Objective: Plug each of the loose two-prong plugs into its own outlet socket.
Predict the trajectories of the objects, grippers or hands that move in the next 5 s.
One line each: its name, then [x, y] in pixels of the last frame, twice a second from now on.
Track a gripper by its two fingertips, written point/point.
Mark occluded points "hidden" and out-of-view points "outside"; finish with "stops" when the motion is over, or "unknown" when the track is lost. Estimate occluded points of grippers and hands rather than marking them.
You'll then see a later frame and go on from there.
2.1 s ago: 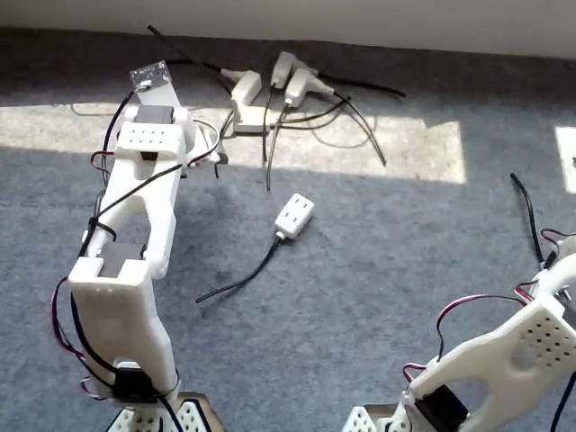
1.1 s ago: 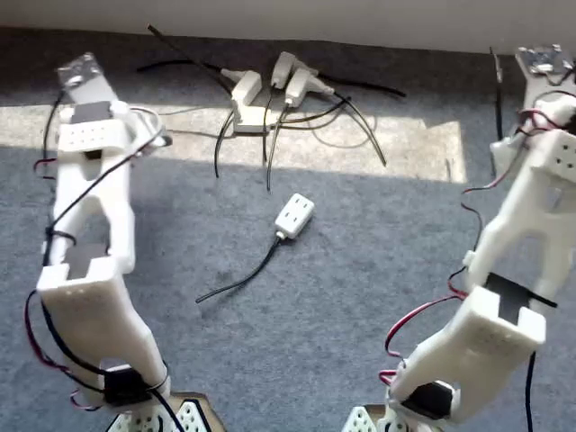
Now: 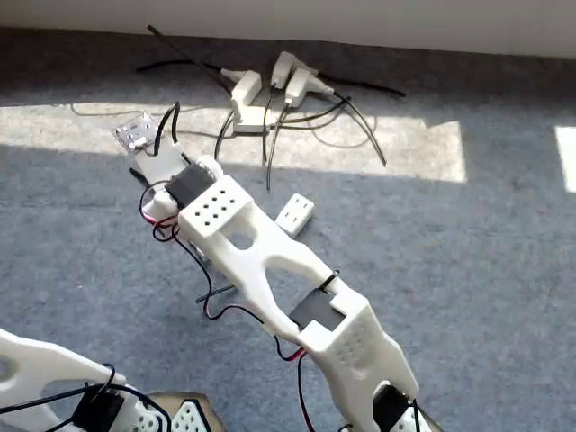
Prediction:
left gripper: outside [23, 194]/[77, 168] [115, 219]/[166, 201] [186, 239]/[234, 225] [189, 246]/[234, 226] [188, 252]/[232, 229] [187, 257]/[228, 235] [189, 247]/[226, 229] [188, 256]/[224, 238] [186, 254]/[222, 236] [195, 251]/[232, 236]
right gripper: [195, 255]/[210, 244] [322, 161]/[376, 161] [391, 186]/[456, 195] [420, 224]/[486, 237] [407, 235]/[473, 245] [400, 238]/[465, 247] [397, 236]/[462, 247] stops

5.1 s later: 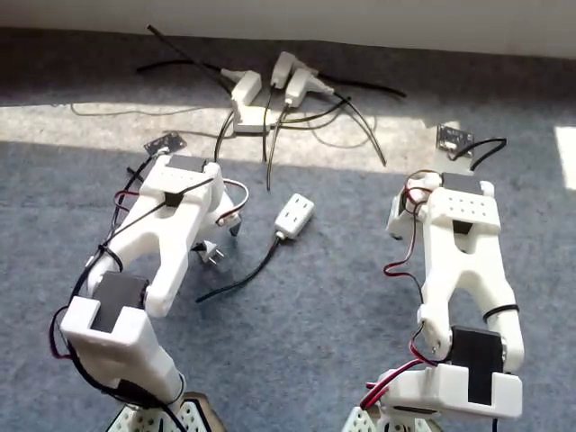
white two-prong plug with black cord: [188, 234] [186, 235] [186, 235] [185, 234] [184, 232] [215, 213] [254, 190] [292, 167] [312, 196] [323, 206] [326, 203]
left gripper: [197, 250]/[235, 236] [187, 256]/[222, 240] [187, 259]/[221, 243] [188, 259]/[217, 246] [191, 256]/[213, 249] [227, 234]/[243, 226] [272, 207]/[283, 197] [316, 180]/[322, 167] [336, 207]/[341, 194] [346, 216]/[352, 203] [350, 212]/[356, 199]
right gripper: [394, 238]/[459, 248] [394, 238]/[459, 248] [393, 238]/[457, 250] [392, 239]/[456, 251] [392, 239]/[456, 251] [398, 237]/[461, 252] [404, 236]/[468, 252] [410, 235]/[474, 253] [398, 217]/[420, 221] [391, 204]/[396, 203] [387, 195]/[392, 194]

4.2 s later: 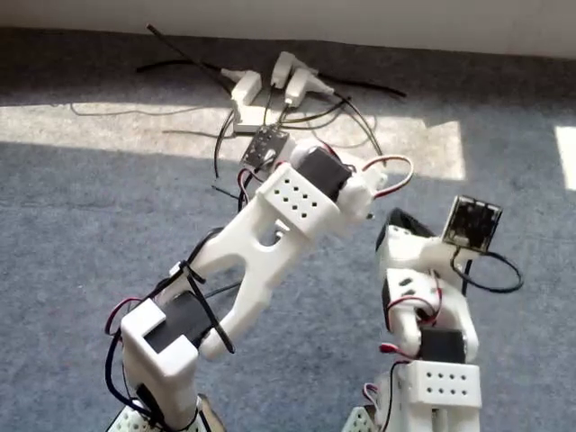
white two-prong plug with black cord: [320, 208] [324, 205] [328, 201] [319, 184] [301, 159] [299, 154] [327, 174] [337, 180] [340, 178] [346, 178] [354, 184]
left gripper: [344, 218]/[349, 205] [348, 214]/[353, 201] [352, 211]/[357, 198] [345, 195]/[350, 181] [330, 171]/[336, 155] [326, 169]/[333, 153] [352, 191]/[359, 177] [362, 197]/[370, 184] [366, 194]/[373, 180] [372, 195]/[379, 180] [379, 202]/[386, 188]
right gripper: [393, 210]/[399, 209] [389, 200]/[395, 199] [385, 191]/[390, 190] [384, 186]/[389, 185] [384, 185]/[389, 184] [396, 184]/[401, 183] [404, 184]/[409, 183] [408, 185]/[412, 184] [411, 183]/[416, 182] [419, 184]/[423, 183] [428, 185]/[433, 184]

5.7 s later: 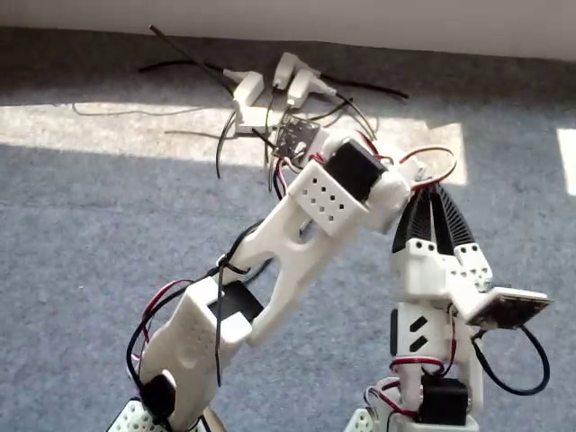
white two-prong plug with black cord: [360, 193] [346, 157] [341, 157] [339, 156] [344, 152] [348, 149] [335, 136] [334, 136] [343, 147] [345, 149] [279, 139]
left gripper: [383, 212]/[391, 198] [376, 172]/[383, 156] [371, 172]/[377, 156] [369, 171]/[375, 155] [373, 168]/[379, 151] [377, 164]/[383, 147] [365, 147]/[370, 130] [362, 148]/[367, 132] [370, 159]/[375, 144] [372, 162]/[377, 147] [297, 156]/[305, 144]
right gripper: [428, 181]/[435, 181] [417, 175]/[422, 175] [436, 185]/[441, 185] [401, 158]/[407, 158] [375, 177]/[381, 176] [349, 196]/[354, 194] [373, 194]/[379, 193] [421, 173]/[426, 172] [421, 153]/[427, 152] [394, 176]/[400, 175] [416, 219]/[421, 217]

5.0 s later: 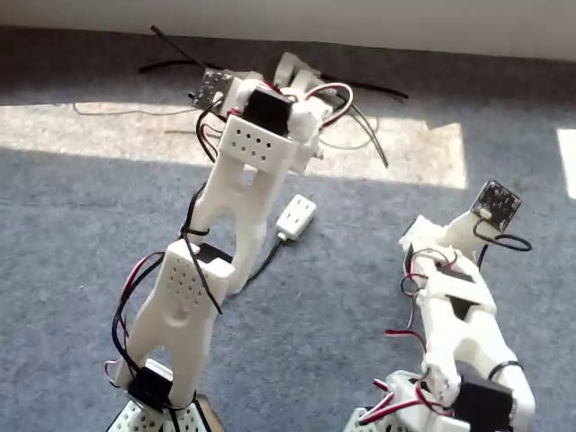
white two-prong plug with black cord: [279, 139] [289, 163] [283, 170] [277, 175] [277, 180] [277, 182] [276, 184] [267, 185] [232, 192] [251, 200] [250, 200]
white outlet socket with black cord: [282, 232] [282, 232] [282, 232] [282, 232] [282, 232] [281, 233] [281, 233] [276, 231] [261, 227] [274, 235] [276, 236]
left gripper: [297, 156]/[305, 144] [300, 182]/[310, 172] [292, 190]/[304, 181] [283, 194]/[296, 186] [283, 199]/[295, 191] [282, 200]/[295, 192] [282, 203]/[294, 193] [274, 204]/[286, 193] [247, 210]/[258, 195] [263, 218]/[274, 204] [264, 218]/[274, 204]
right gripper: [416, 219]/[421, 217] [415, 214]/[420, 212] [415, 214]/[420, 212] [415, 214]/[420, 212] [415, 214]/[420, 212] [415, 214]/[420, 212] [415, 214]/[420, 212] [415, 214]/[420, 212] [411, 215]/[416, 213] [391, 220]/[397, 218] [375, 229]/[381, 227]

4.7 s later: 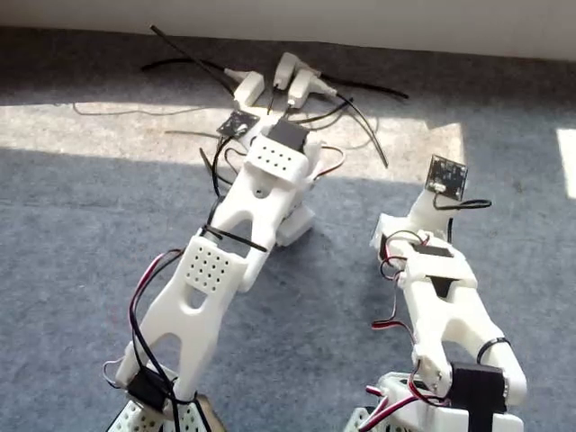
white two-prong plug with black cord: [258, 203] [245, 198] [240, 202] [245, 206] [239, 201] [244, 183] [241, 174] [237, 166] [239, 163] [246, 163] [261, 168]
white outlet socket with black cord: [280, 239] [274, 234] [273, 231] [279, 233] [274, 227] [278, 210] [275, 202] [272, 195] [274, 193] [279, 198] [292, 207]
left gripper: [269, 221]/[280, 208] [261, 215]/[270, 202] [259, 214]/[266, 199] [266, 216]/[272, 202] [259, 210]/[266, 196] [264, 192]/[270, 178] [261, 185]/[267, 171] [258, 178]/[264, 163] [260, 176]/[266, 161] [264, 179]/[272, 165] [276, 187]/[286, 174]
right gripper: [383, 222]/[389, 220] [370, 233]/[375, 231] [322, 237]/[327, 235] [307, 233]/[313, 231] [295, 225]/[301, 223] [315, 206]/[321, 204] [305, 193]/[311, 191] [295, 179]/[301, 177] [296, 174]/[301, 172] [305, 172]/[310, 171] [325, 166]/[330, 166]

